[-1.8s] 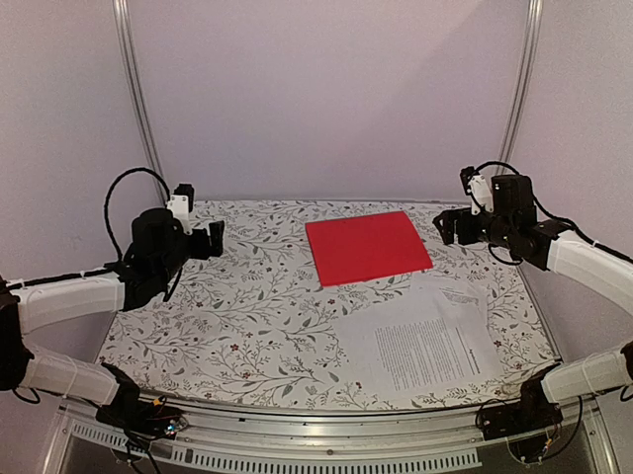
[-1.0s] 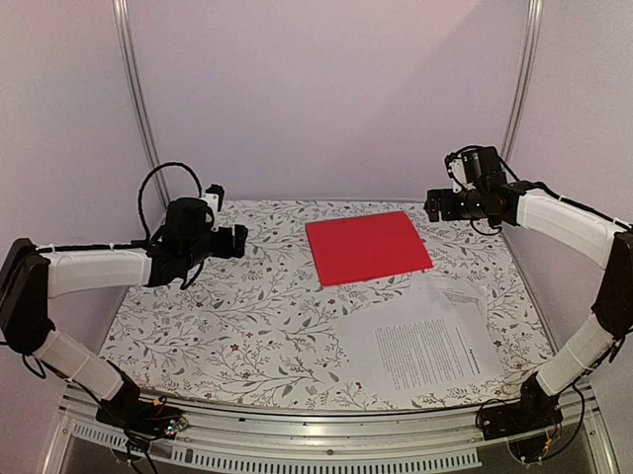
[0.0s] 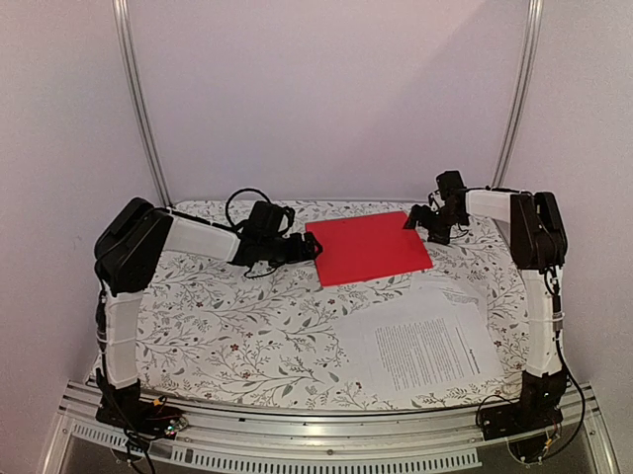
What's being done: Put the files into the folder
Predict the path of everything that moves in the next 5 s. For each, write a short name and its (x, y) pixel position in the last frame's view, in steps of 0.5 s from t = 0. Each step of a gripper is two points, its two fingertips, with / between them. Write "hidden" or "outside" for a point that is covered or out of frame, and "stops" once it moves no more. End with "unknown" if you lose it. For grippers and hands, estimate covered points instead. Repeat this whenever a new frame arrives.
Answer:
red folder: (368, 247) (359, 249) (350, 251) (339, 247) (330, 244) (326, 245) (328, 246) (328, 248) (321, 249) (291, 249) (276, 253)
left gripper: (316, 257)/(321, 248) (308, 258)/(315, 250) (300, 260)/(308, 253) (281, 254)/(288, 246) (277, 255)/(287, 244) (293, 260)/(310, 245) (298, 264)/(314, 246) (297, 258)/(310, 239) (289, 246)/(298, 233) (275, 219)/(281, 212) (269, 211)/(274, 205)
right gripper: (404, 227)/(411, 215) (400, 235)/(406, 228) (397, 244)/(400, 240) (386, 233)/(389, 230) (371, 222)/(373, 219) (360, 225)/(363, 222) (361, 227)/(364, 224) (361, 231)/(364, 228) (358, 238)/(361, 235) (351, 243)/(351, 239) (330, 263)/(322, 251)

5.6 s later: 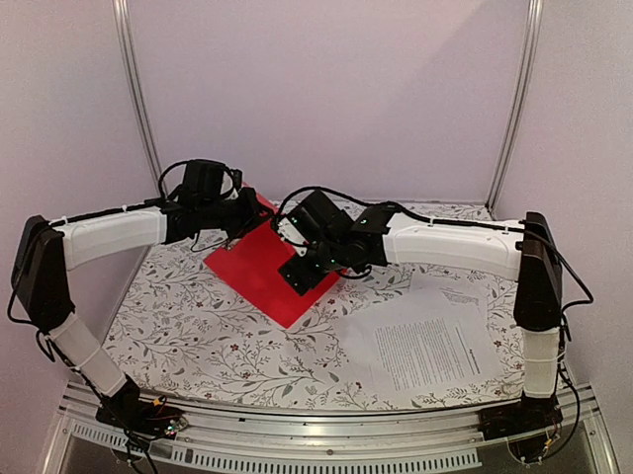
red folder: (274, 258) (278, 262) (288, 274) (307, 256) (313, 271) (341, 294) (354, 296) (362, 298) (362, 301) (363, 304) (363, 307)
left gripper: (269, 217)/(274, 211) (267, 216)/(272, 206) (240, 204)/(253, 190) (230, 232)/(240, 218) (237, 251)/(245, 238) (249, 266)/(256, 253) (262, 266)/(269, 253) (281, 264)/(289, 252) (313, 282)/(325, 270) (329, 301)/(343, 289) (323, 301)/(335, 288)
right gripper: (300, 294)/(279, 271) (311, 280)/(289, 259) (336, 253)/(324, 233) (368, 246)/(362, 236) (380, 271)/(378, 266) (420, 299)/(417, 294) (439, 298)/(434, 288) (438, 293)/(432, 272) (431, 297)/(421, 270) (425, 306)/(410, 282) (407, 307)/(390, 287)

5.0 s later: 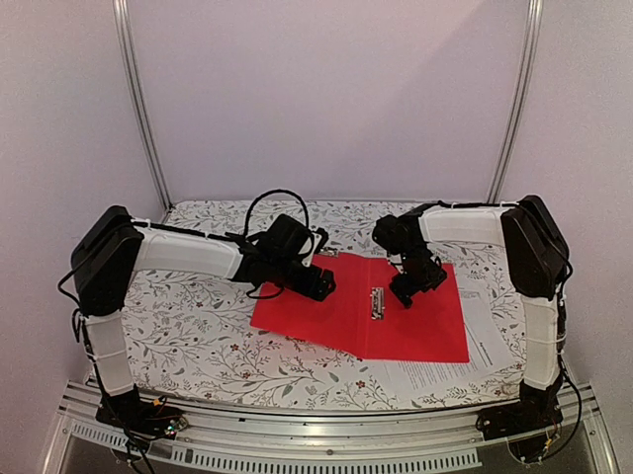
red folder: (363, 307) (361, 313) (360, 318) (361, 322) stops
left gripper: (323, 299)/(335, 286) (312, 333)/(327, 317) (301, 357)/(319, 339) (295, 333)/(312, 318) (294, 287)/(305, 276) (291, 264)/(299, 258) stops
right gripper: (408, 307)/(390, 286) (407, 313)/(391, 292) (404, 316)/(391, 294) (389, 305)/(379, 284) (358, 270)/(344, 262) (341, 266)/(325, 264) (333, 267)/(317, 265) (331, 272)/(318, 272) (333, 275)/(322, 275) stops

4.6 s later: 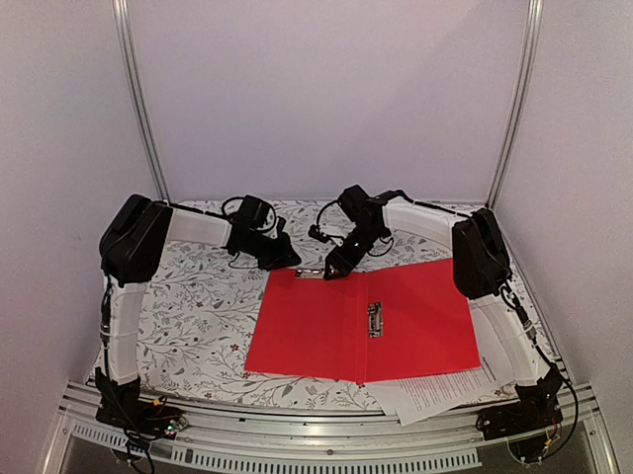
left gripper: (294, 266)/(301, 261) (295, 266)/(302, 261) (295, 269)/(302, 264) (295, 270)/(302, 265) (295, 270)/(301, 266) (294, 273)/(299, 269) (295, 275)/(300, 271) stops

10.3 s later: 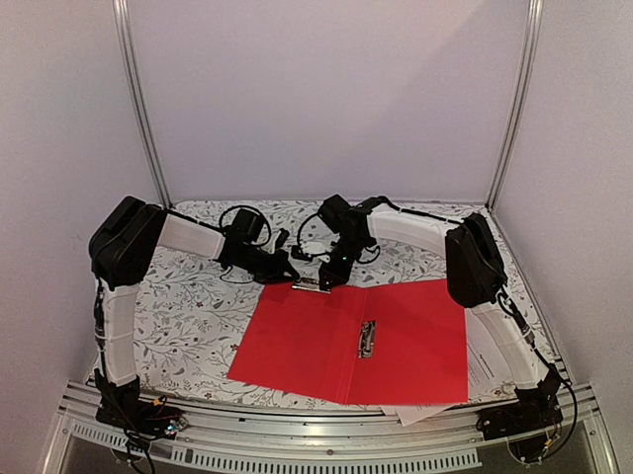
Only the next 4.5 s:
left gripper: (296, 280)/(300, 276) (294, 281)/(298, 277) (294, 278)/(298, 274) (293, 273)/(298, 269) (303, 268)/(309, 263) (319, 265)/(328, 260) (316, 268)/(326, 263) (312, 274)/(322, 268) (334, 283)/(348, 279) (332, 276)/(349, 269)
right gripper: (327, 287)/(319, 288) (325, 289)/(318, 289) (325, 289)/(318, 289) (326, 286)/(317, 286) (339, 272)/(328, 272) (363, 266)/(350, 264) (372, 269)/(358, 268) (376, 269)/(363, 267) (392, 261)/(380, 257) (420, 268)/(411, 264)

